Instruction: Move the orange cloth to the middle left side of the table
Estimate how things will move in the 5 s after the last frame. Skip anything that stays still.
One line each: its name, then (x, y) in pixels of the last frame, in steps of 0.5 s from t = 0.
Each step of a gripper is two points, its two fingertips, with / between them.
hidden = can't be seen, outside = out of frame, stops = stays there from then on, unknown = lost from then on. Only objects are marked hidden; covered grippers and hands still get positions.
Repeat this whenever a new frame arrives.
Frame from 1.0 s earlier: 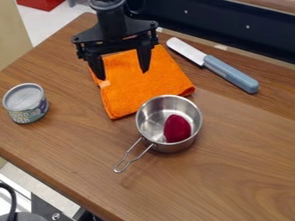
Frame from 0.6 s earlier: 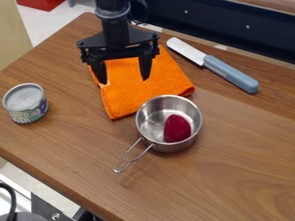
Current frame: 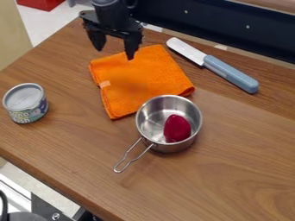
orange cloth: (140, 80) (140, 80) (140, 80) (139, 81) (127, 81) (108, 78) (94, 74) (84, 74) (84, 79) (87, 80) (88, 80)
black robot gripper: (99, 50)/(130, 60) (123, 58)/(144, 69) (142, 73)/(149, 77) (143, 81)/(147, 83) (132, 79)/(136, 81) (115, 75)/(120, 75) (101, 70)/(105, 70) (87, 68)/(96, 68) (68, 62)/(98, 62) (67, 49)/(103, 48) (69, 54)/(107, 54)

